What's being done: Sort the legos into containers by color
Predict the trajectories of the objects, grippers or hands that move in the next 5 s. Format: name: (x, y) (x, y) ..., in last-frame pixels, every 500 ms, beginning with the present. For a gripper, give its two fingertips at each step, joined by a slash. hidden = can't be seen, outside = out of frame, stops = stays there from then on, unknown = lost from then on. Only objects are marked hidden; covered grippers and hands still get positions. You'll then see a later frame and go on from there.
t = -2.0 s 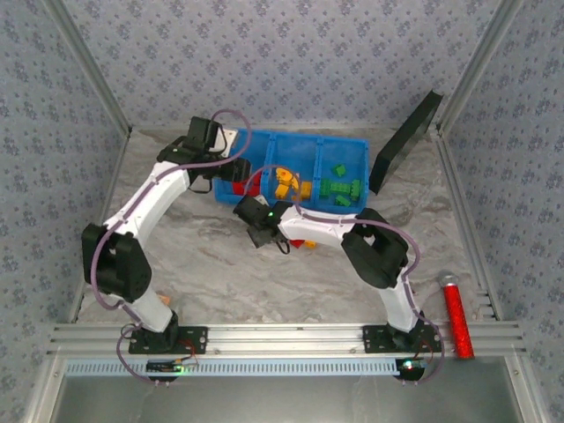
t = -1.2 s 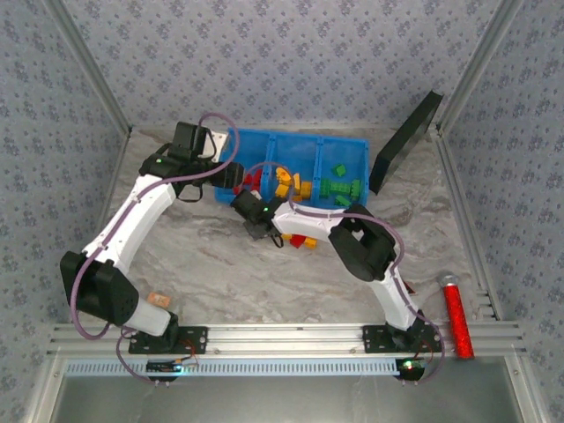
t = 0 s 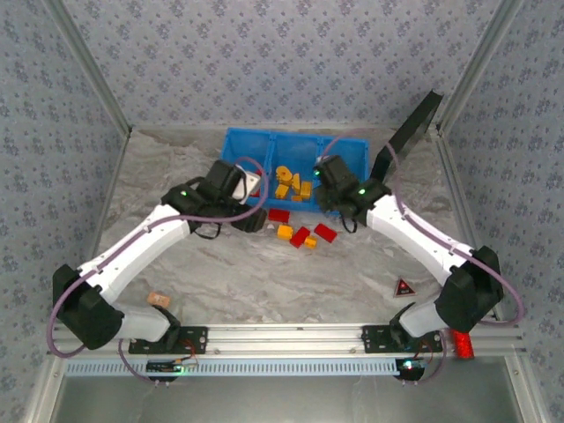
robot's left gripper: (238, 208)/(260, 218) (268, 240)/(290, 253) (275, 237)/(296, 248) (287, 238)/(304, 251) (293, 235)/(306, 249) (290, 232)/(302, 246) (293, 233)/(304, 248) (296, 236)/(306, 248) (297, 243)/(304, 249) (280, 237)/(287, 243) (234, 195)/(242, 198)
robot's right gripper: (324, 195)/(334, 193) (340, 186)/(349, 186) (336, 186)/(345, 185) (336, 182)/(346, 181) (335, 183)/(348, 182) (335, 183)/(348, 182) (334, 183)/(348, 182) (334, 183)/(349, 181) (335, 183)/(350, 181) (322, 187)/(338, 184) (297, 217)/(313, 212)

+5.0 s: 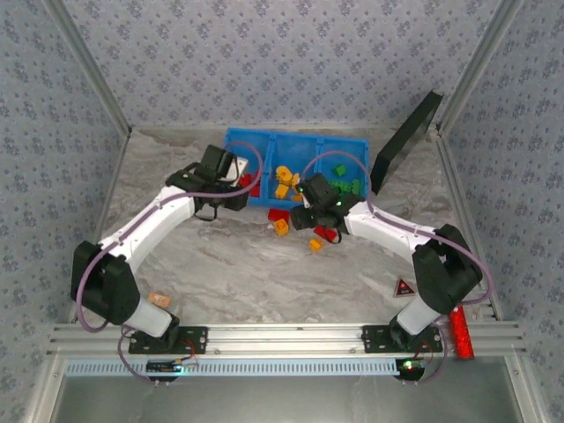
robot's left gripper: (234, 195)/(243, 198) (230, 174)/(239, 176) (234, 174)/(245, 176) (234, 178)/(249, 179) (225, 172)/(242, 174) (215, 202)/(234, 206) (221, 234)/(240, 239) (251, 249)/(270, 257) (293, 233)/(312, 243) (315, 226)/(335, 243) (317, 225)/(338, 243)
robot's right gripper: (297, 217)/(313, 212) (289, 231)/(306, 225) (283, 235)/(302, 226) (277, 231)/(295, 223) (277, 227)/(285, 224) (276, 196)/(285, 192) (288, 169)/(296, 166) (286, 168)/(295, 164) (287, 173)/(300, 167) (294, 154)/(312, 147) (315, 156)/(336, 149)

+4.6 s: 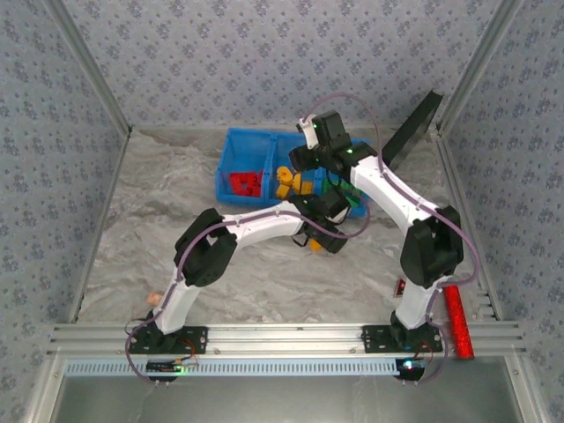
robot's left gripper: (315, 225)/(336, 243) (317, 226)/(337, 243) (322, 229)/(337, 241) (317, 228)/(332, 236) (298, 177)/(315, 185) (228, 156)/(247, 159) (224, 148)/(241, 150) (237, 153)/(253, 154) (242, 158)/(258, 160) (238, 160)/(260, 162) (238, 147)/(262, 149)
robot's right gripper: (296, 156)/(314, 149) (319, 156)/(340, 149) (335, 156)/(357, 151) (370, 193)/(396, 193) (351, 230)/(372, 234) (315, 247)/(337, 242) (306, 245)/(326, 236) (303, 248)/(321, 239) (307, 242)/(316, 237) (296, 219)/(303, 214) (296, 170)/(303, 167)

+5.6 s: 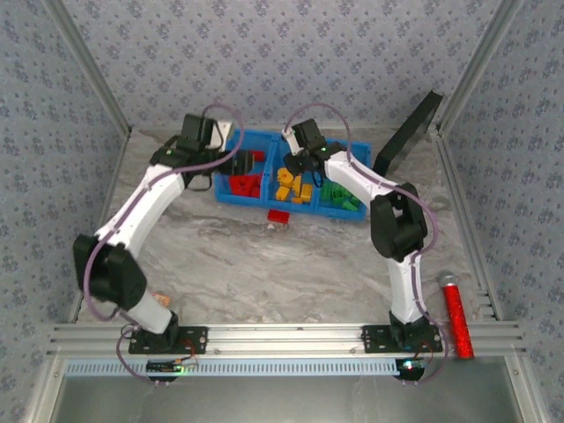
robot's left gripper: (224, 159)/(249, 161) (237, 222)/(262, 229) (255, 226)/(280, 234) (266, 217)/(290, 225) (269, 214)/(291, 221) (270, 219)/(287, 224) (258, 213)/(276, 220) (228, 152)/(247, 153) (242, 151)/(259, 150) (242, 156)/(261, 152) (242, 157)/(261, 151)
robot's right gripper: (291, 162)/(298, 159) (290, 163)/(301, 158) (290, 162)/(303, 155) (304, 166)/(319, 158) (315, 170)/(332, 162) (322, 175)/(339, 167) (339, 184)/(357, 179) (346, 211)/(364, 208) (345, 215)/(363, 213) stops

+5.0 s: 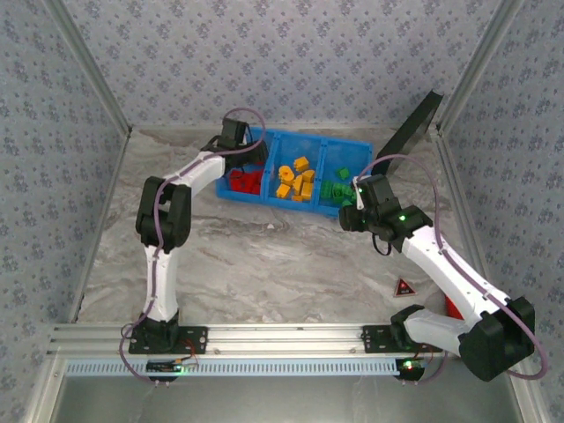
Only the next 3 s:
robot's left gripper: (242, 157)/(261, 151) (248, 160)/(263, 153) (239, 151)/(257, 147) (169, 205)/(202, 202) (146, 216)/(177, 209) (156, 207)/(185, 203) (157, 207)/(186, 203)
robot's right gripper: (346, 215)/(363, 212) (346, 215)/(364, 212) (346, 223)/(379, 219) (371, 208)/(403, 209) (371, 201)/(402, 200) stops

